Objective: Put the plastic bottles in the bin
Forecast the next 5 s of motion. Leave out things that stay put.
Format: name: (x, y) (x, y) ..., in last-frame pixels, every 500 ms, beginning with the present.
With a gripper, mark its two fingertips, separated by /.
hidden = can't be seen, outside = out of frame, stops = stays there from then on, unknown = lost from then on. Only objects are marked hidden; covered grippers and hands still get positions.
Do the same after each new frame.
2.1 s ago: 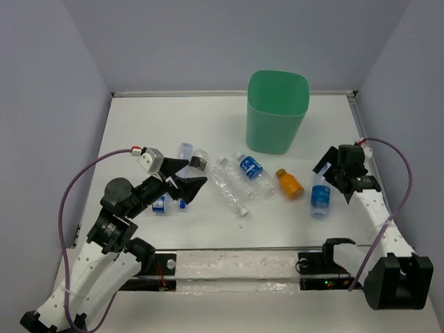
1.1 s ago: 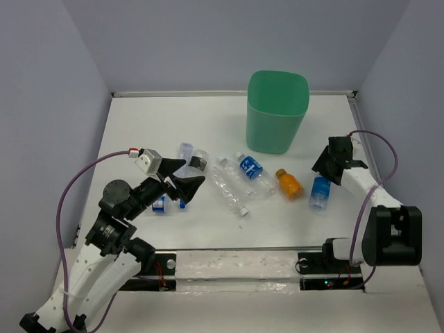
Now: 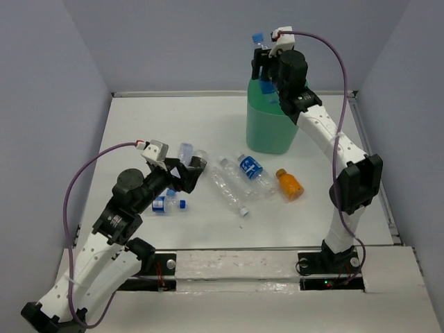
blue-label bottle with blue cap: (266, 69) (286, 107) stops
orange bottle: (289, 184) (289, 184) (289, 184) (289, 184) (287, 177) (284, 139) (272, 89) (269, 112) (274, 115) stops
slim clear bottle with white cap: (228, 190) (228, 190) (228, 190) (228, 190) (228, 190) (227, 190) (221, 190) (219, 173) (233, 114) (250, 78) (264, 80)
robot's left gripper: (180, 160)/(202, 168) (180, 161)/(201, 168) (194, 176)/(212, 175) (203, 190)/(222, 189) (206, 184)/(226, 182) (209, 182)/(228, 179) (209, 181)/(223, 178) (205, 174)/(218, 172) (213, 108)/(227, 106) (241, 53)/(257, 49) (255, 63)/(278, 62)
robot's right gripper: (254, 59)/(274, 56) (277, 93)/(293, 91) (280, 174)/(300, 175) (278, 181)/(298, 183) (282, 182)/(296, 184) (279, 148)/(294, 149) (266, 75)/(284, 75) (267, 84)/(291, 84) (281, 149)/(296, 150) (280, 170)/(291, 171) (276, 172)/(287, 172)

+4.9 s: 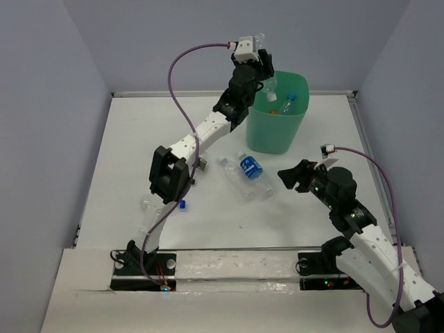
slim clear bottle with white cap: (265, 67) (262, 112) hidden hidden hidden hidden hidden hidden hidden hidden hidden
blue-label bottle with white cap: (256, 174) (256, 174) (255, 173) (253, 172) (266, 159) (289, 77) (280, 91) (269, 102) (264, 103) stops
clear bottle with white cap: (237, 178) (237, 178) (237, 178) (232, 180) (228, 181) (228, 181) (226, 182) (227, 167) (240, 106) (265, 69) (276, 101)
robot's left gripper: (253, 56)/(270, 54) (253, 50)/(281, 53) (206, 122)/(230, 120) (205, 169)/(226, 165) (216, 159)/(237, 159) (223, 164)/(243, 165) (229, 165)/(240, 166) (227, 153)/(239, 153) (232, 84)/(246, 83) (255, 48)/(269, 47) (255, 49)/(280, 50)
robot's right gripper: (277, 172)/(289, 172) (265, 174)/(282, 174) (254, 177)/(273, 176) (254, 182)/(265, 180) (268, 174)/(280, 172) (285, 97)/(301, 97) (281, 86)/(297, 83) (281, 89)/(303, 86) (288, 125)/(305, 126) (286, 144)/(300, 143) (276, 152)/(289, 149)

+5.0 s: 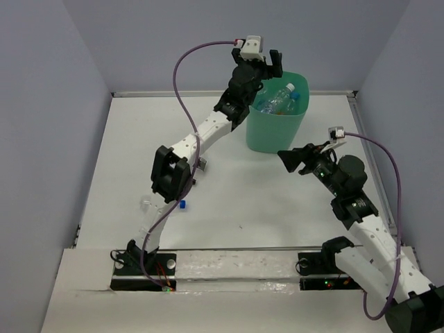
short blue-label bottle with blue cap: (163, 204) (163, 204) (163, 204) (163, 204) (185, 190) (267, 117) (296, 72) (295, 91) (294, 108) stops
black-label bottle with black cap: (197, 166) (197, 166) (197, 166) (197, 166) (197, 166) (197, 166) hidden hidden (197, 166) (199, 167) (205, 175)
robot's left gripper: (255, 51)/(279, 52) (191, 40)/(223, 41) (140, 144)/(167, 141) (129, 156)/(156, 151) (130, 155)/(158, 150) (177, 153)/(200, 151) (194, 161)/(216, 160) (195, 157)/(217, 157) (192, 156)/(213, 156) (197, 156)/(212, 156) (198, 167)/(216, 169)
robot's right gripper: (277, 151)/(291, 149) (211, 178)/(221, 166) (158, 203)/(165, 183) (152, 218)/(157, 200) (163, 212)/(168, 198) (248, 119)/(264, 112) (279, 70)/(298, 68) (276, 82)/(299, 78) (257, 119)/(275, 114) (262, 124)/(279, 118) (266, 127)/(284, 122)

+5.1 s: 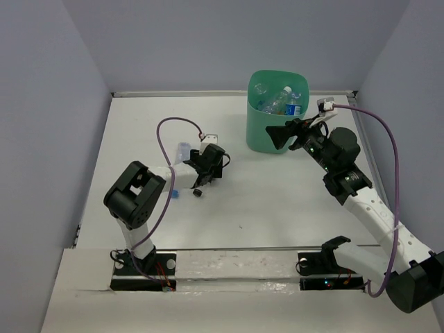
black-label bottle with black cap: (205, 176) (211, 169) (232, 143) (253, 116) (266, 97) stops
clear bottle with blue cap: (180, 169) (180, 169) hidden hidden hidden (180, 169) (180, 169) (188, 169) (271, 81) (289, 79) (286, 93)
robot's left gripper: (199, 168)/(215, 169) (208, 158)/(222, 158) (233, 83)/(248, 82) (263, 58)/(277, 57) (261, 59)/(285, 61) (174, 84)/(201, 86) (153, 161)/(179, 161) (145, 160)/(171, 160) stops
robot's right gripper: (266, 127)/(284, 122) (267, 138)/(285, 133) (258, 169)/(271, 163) (249, 190)/(261, 183) (241, 188)/(256, 182) (202, 173)/(221, 167) (176, 156)/(196, 154) (186, 156)/(188, 156) (259, 63)/(262, 64) (301, 63)/(304, 64) (292, 78)/(298, 81)

